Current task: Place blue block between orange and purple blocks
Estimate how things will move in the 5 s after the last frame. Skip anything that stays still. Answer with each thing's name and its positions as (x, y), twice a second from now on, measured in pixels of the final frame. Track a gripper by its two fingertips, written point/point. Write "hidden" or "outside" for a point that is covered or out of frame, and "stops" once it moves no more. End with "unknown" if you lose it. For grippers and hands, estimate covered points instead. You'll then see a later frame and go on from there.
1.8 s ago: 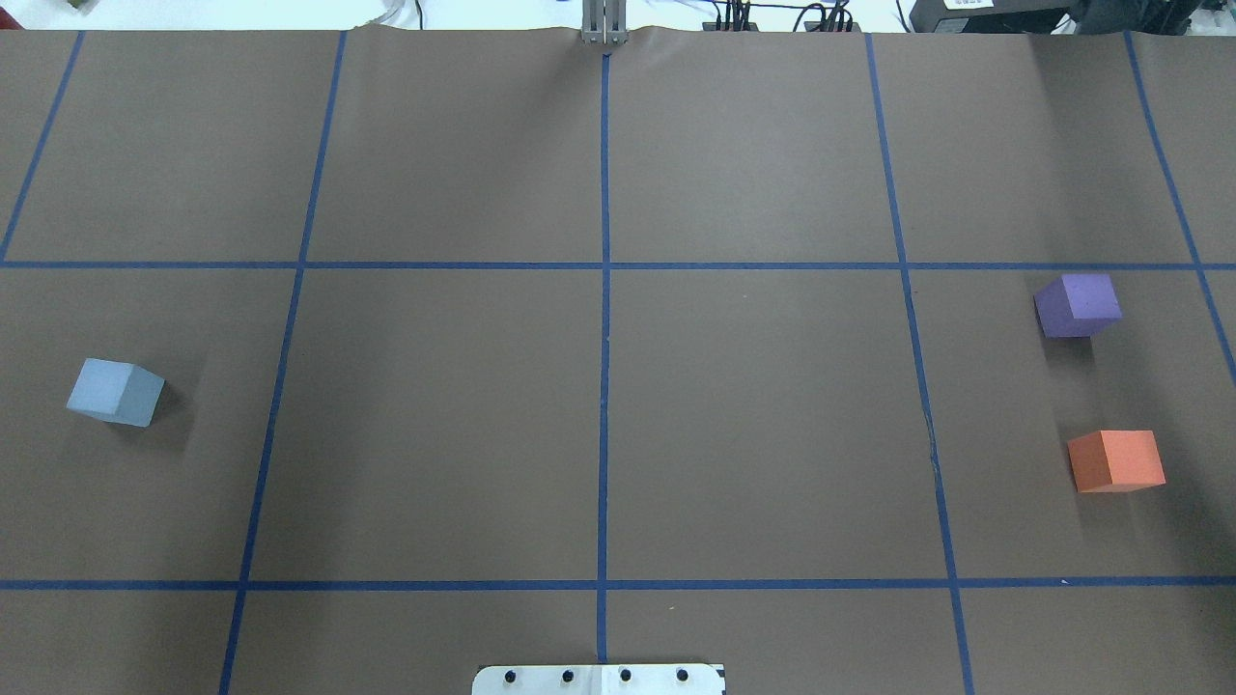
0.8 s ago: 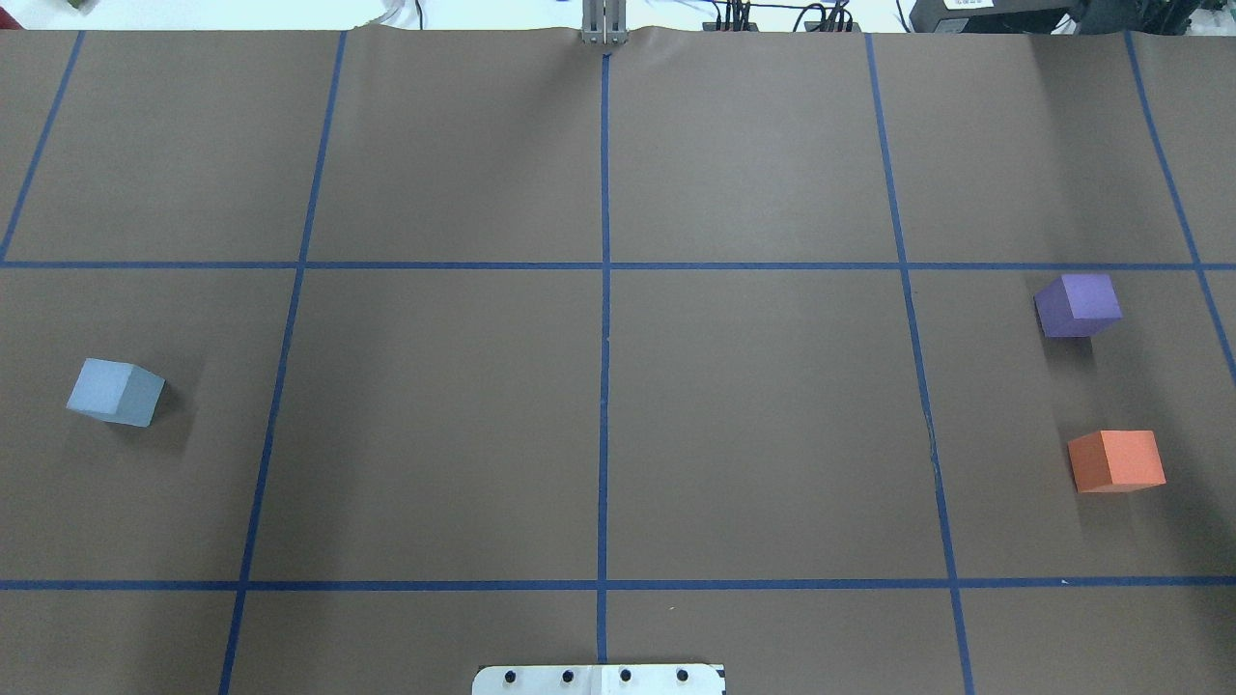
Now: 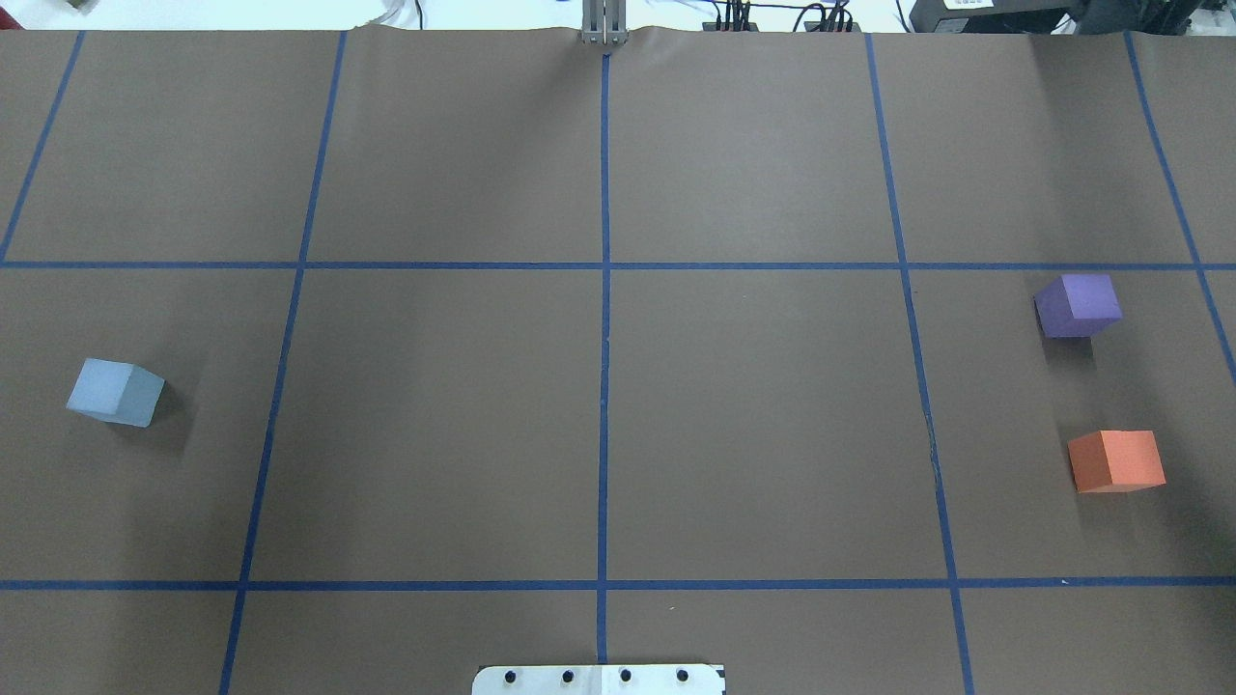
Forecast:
light blue block: (116, 392) (116, 392) (116, 392) (116, 392) (116, 392) (151, 384) (258, 380) (488, 393) (683, 386) (762, 384) (770, 386)
robot's left gripper: outside (10, 382)/(90, 395) (42, 387)/(119, 398) (63, 380)/(139, 390) (72, 382)/(146, 393) (103, 384)/(149, 390) (227, 361)/(268, 357) (468, 390)/(509, 379) (686, 373)/(727, 361) (739, 382)/(779, 373) (733, 373)/(807, 372)
robot's right gripper: outside outside outside outside (1234, 299)/outside (1223, 307)/outside (1179, 329)/outside (1079, 340)/(1135, 335) (975, 340)/(1036, 344) (943, 345)/(1004, 349) (918, 354)/(979, 355)

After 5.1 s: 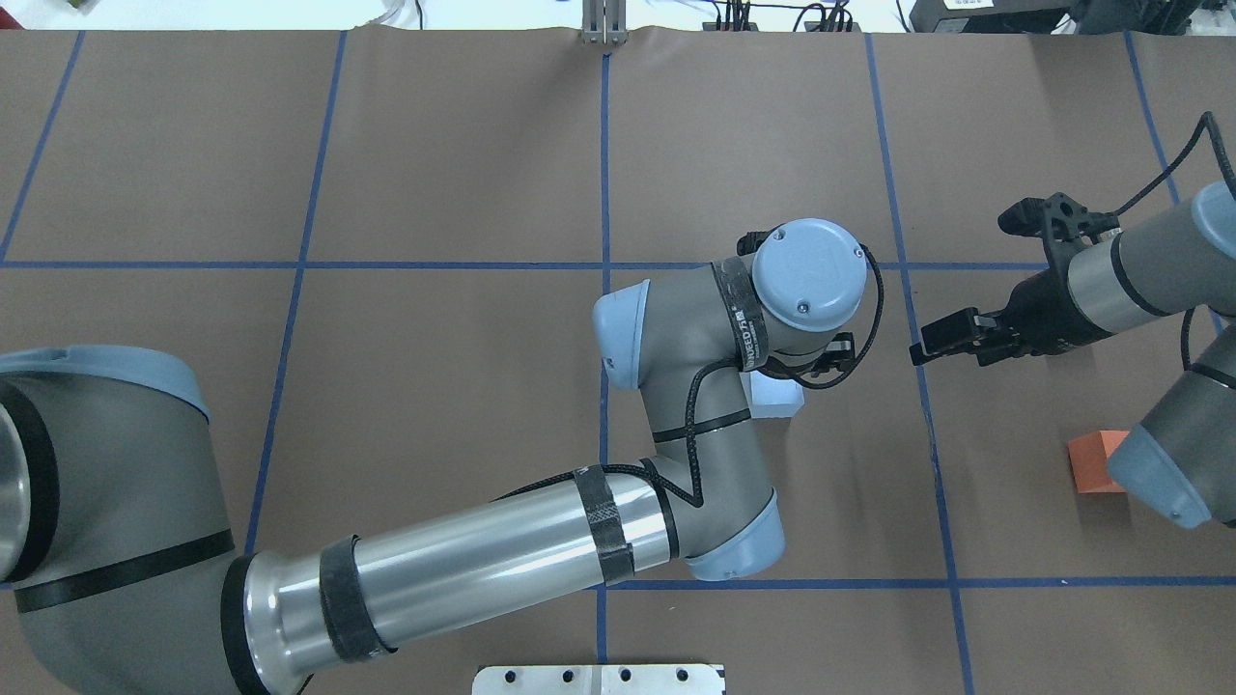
light blue block: (771, 386) (771, 386) (771, 386) (771, 386) (771, 386) (770, 386) (777, 385) (961, 362) (1106, 357) (1123, 367) (1116, 371)
robot's left gripper: (733, 365)/(808, 366) (671, 312)/(753, 309) (510, 304)/(589, 303) (448, 321)/(527, 322) stops
robot's right gripper: (914, 356)/(975, 357) (868, 360)/(931, 363) (785, 371)/(851, 379) (738, 371)/(807, 377) (743, 377)/(809, 378) (738, 383)/(801, 382) (744, 379)/(791, 379) (911, 348)/(954, 347) (1089, 351)/(1134, 352) (1103, 360)/(1148, 363) (1092, 361)/(1135, 365)

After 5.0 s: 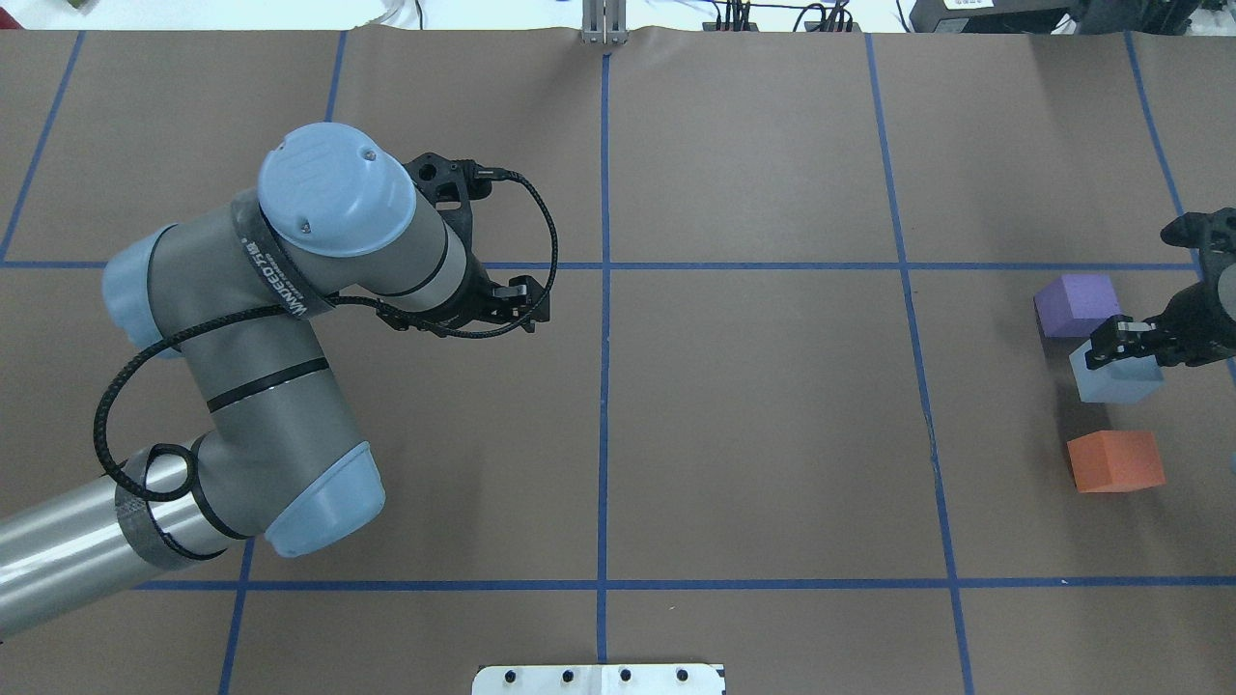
light blue block: (1116, 371) (1095, 372) (1091, 374) (1089, 376) (1091, 377) stops
robot's left gripper: (448, 327)/(528, 323) (449, 328)/(529, 325) (449, 328)/(529, 325) (450, 329)/(530, 326) (450, 330)/(530, 326) (451, 331)/(531, 327) (452, 330)/(533, 325) (399, 323)/(480, 318) (217, 319)/(304, 328) outside/(1, 294) outside
robot's right gripper: (1092, 361)/(1135, 365) (1073, 364)/(1114, 368) (1063, 365)/(1103, 370) (1063, 368)/(1103, 372) (1067, 369)/(1107, 373) (1072, 371)/(1112, 375) (1063, 367)/(1130, 373) (1083, 365)/(1148, 369) (1140, 330)/(1203, 337) (1188, 308)/outside outside

